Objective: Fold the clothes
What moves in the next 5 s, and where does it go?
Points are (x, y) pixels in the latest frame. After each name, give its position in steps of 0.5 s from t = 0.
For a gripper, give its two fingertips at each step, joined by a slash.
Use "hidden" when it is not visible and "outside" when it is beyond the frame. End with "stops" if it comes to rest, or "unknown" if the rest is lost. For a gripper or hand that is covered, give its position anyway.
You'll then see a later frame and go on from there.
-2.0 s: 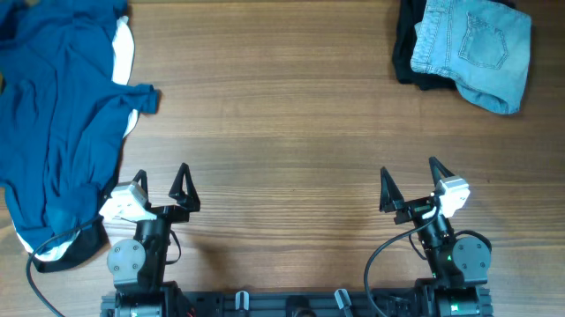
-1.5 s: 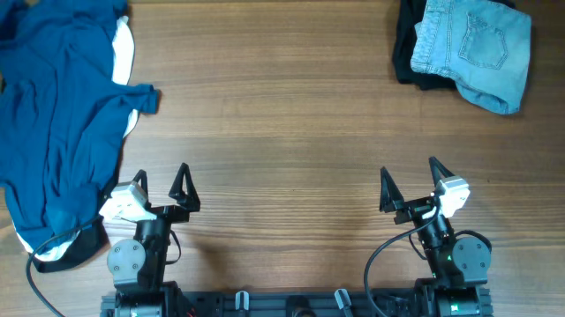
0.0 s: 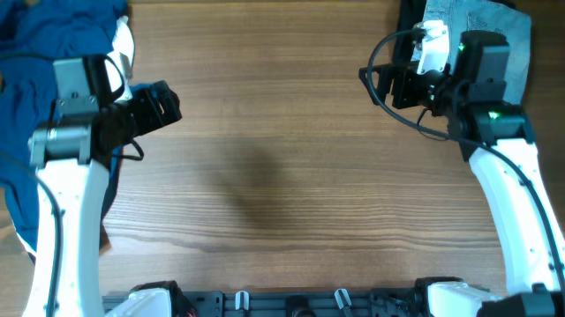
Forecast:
blue t-shirt: (60, 113) (60, 113) (60, 113) (60, 113) (60, 113) (60, 113) (61, 111) (62, 107) (77, 103) (145, 96) (201, 98)
white garment: (78, 132) (78, 132) (78, 132) (78, 132) (78, 132) (78, 132) (78, 131) (79, 129) (81, 127) (88, 121) (94, 117)
robot's left gripper: (131, 115)/(175, 99) (56, 159)/(89, 133) (88, 132)/(105, 123) (116, 131)/(117, 131) (125, 124)/(159, 108) (96, 131)/(134, 118) (82, 132)/(115, 118) (94, 142)/(116, 132) (87, 100)/(88, 99) (111, 88)/(112, 87) (332, 99)/(333, 99)
robot's right gripper: (361, 73)/(399, 67) (356, 79)/(393, 77) (355, 82)/(390, 81) (355, 83)/(390, 82) (350, 89)/(385, 89) (350, 90)/(385, 89) (350, 86)/(385, 85) (350, 86)/(385, 85) (351, 87)/(385, 86) (351, 89)/(384, 89) (418, 73)/(453, 83)

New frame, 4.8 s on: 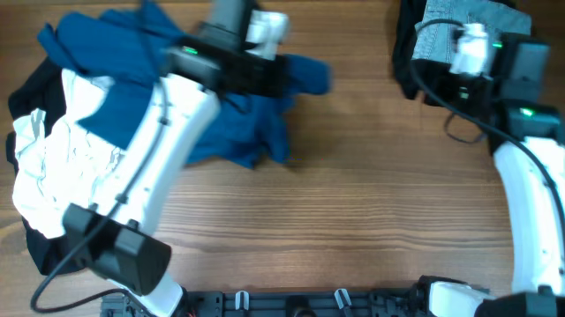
blue t-shirt: (185, 92) (225, 107) (225, 110) (279, 110) (333, 109) (353, 111) (349, 114) (345, 117) (348, 118) (352, 119) (328, 100)
robot's left gripper: (282, 78)/(282, 78) (300, 53)/(341, 64) (130, 81)/(177, 68) (131, 79)/(178, 67) (172, 108)/(213, 101) (190, 99)/(227, 95) (196, 114)/(222, 112) (198, 122)/(199, 122) (175, 78)/(176, 78) (175, 77)/(176, 77) (169, 70)/(170, 70)
robot's right gripper: (395, 70)/(431, 75) (418, 73)/(454, 82) (316, 155)/(351, 152) (336, 149)/(337, 149) (478, 85)/(479, 85) (507, 84)/(531, 104) (431, 83)/(464, 98) (398, 103)/(432, 115) (307, 182)/(340, 174) (313, 202)/(330, 198) (358, 111)/(358, 111)

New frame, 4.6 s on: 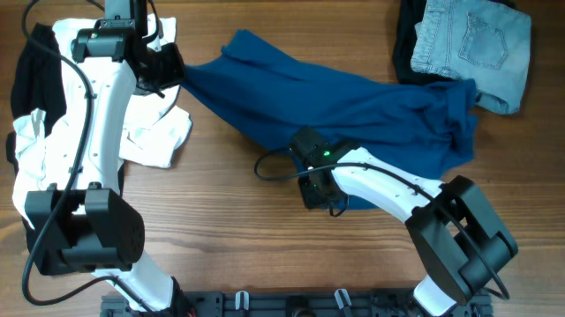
blue t-shirt: (353, 119) (322, 95) (278, 100) (288, 69) (322, 13) (314, 48) (306, 82) (317, 95) (402, 19) (336, 59) (283, 96)
robot's left gripper: (175, 77)/(176, 77) (154, 58)/(154, 58) (52, 50)/(52, 50) outside outside (125, 12)/(125, 12) (3, 46)/(3, 46) outside outside (143, 86)/(144, 86) (148, 169)/(148, 169)
robot's right gripper: (321, 200)/(321, 200) (412, 62)/(413, 62) outside outside outside outside outside outside outside (423, 27)/(423, 27) (425, 156)/(425, 156)

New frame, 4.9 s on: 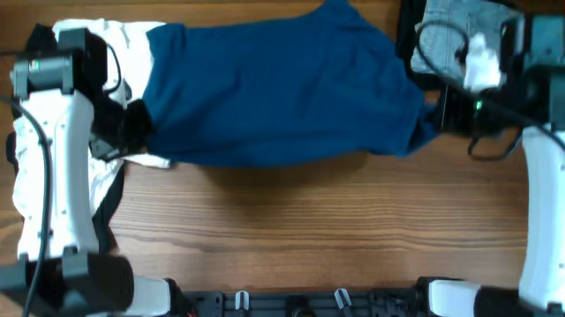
blue t-shirt: (284, 92) (278, 116) (276, 123) (277, 120) (280, 115) stops
robot's left gripper: (148, 149)/(148, 149) (139, 206)/(139, 205) (152, 191)/(152, 191) (155, 164)/(156, 164) (151, 142)/(151, 142) (125, 143)/(126, 142) (132, 148)/(133, 148) (117, 157)/(151, 130) (112, 26)/(159, 15) (119, 56)/(158, 47) (144, 58)/(149, 57)
robot's right gripper: (430, 121)/(430, 121) (418, 187)/(418, 187) (405, 143)/(405, 144) (384, 122)/(384, 123) (383, 120)/(383, 120) (412, 101)/(412, 101) (397, 112)/(397, 113) (386, 93)/(413, 97) (386, 34)/(422, 31) (376, 49)/(408, 47) (372, 49)/(404, 47)

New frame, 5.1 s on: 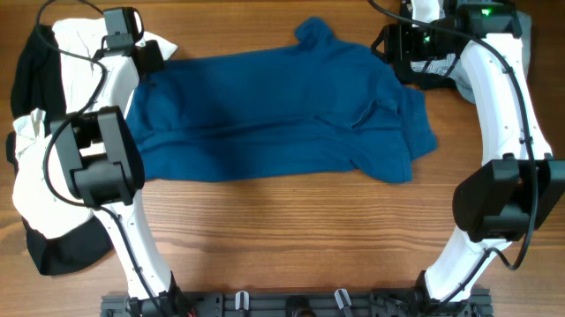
blue t-shirt: (279, 114) (279, 113) (279, 113) (278, 114) (272, 122) (272, 122) (273, 120) (274, 116) (274, 110) (269, 112) (267, 116)
robot's left gripper: (147, 58)/(147, 58) (141, 54)/(141, 54) (152, 55)/(152, 55) (154, 55)/(154, 55) (154, 55)/(154, 55) (154, 54)/(154, 54) (154, 54)/(154, 54) (154, 54)/(154, 54) (152, 45)/(152, 45) (145, 37)/(145, 37) (147, 40)/(147, 40)
robot's right gripper: (373, 49)/(403, 46) (351, 12)/(382, 4) (322, 43)/(343, 40) (342, 50)/(342, 50) (290, 95)/(313, 86) (322, 47)/(344, 42) (311, 78)/(334, 68) (328, 18)/(329, 17) (345, 21)/(346, 21) (333, 65)/(347, 58) (341, 83)/(360, 77)

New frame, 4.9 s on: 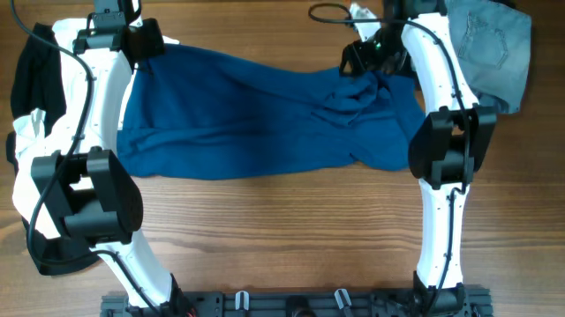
blue t-shirt: (267, 116) (267, 116) (267, 101) (270, 96) (279, 109) (284, 117) (284, 119) (284, 119) (284, 119) (281, 118) (290, 117)
robot's left gripper: (146, 40)/(147, 40) (147, 41)/(148, 41) (146, 36)/(146, 36) outside (135, 62)/(135, 62) (112, 99)/(144, 91) (102, 90)/(148, 81) (101, 106)/(142, 96) (126, 114)/(153, 106) (132, 91)/(133, 91) (175, 75)/(176, 75)
robot's right gripper: (341, 72)/(360, 65) (353, 82)/(372, 77) (356, 31)/(357, 31) outside (375, 54)/(375, 54) (367, 98)/(391, 98) (358, 67)/(390, 65) (353, 66)/(386, 64) (353, 71)/(387, 69) stops

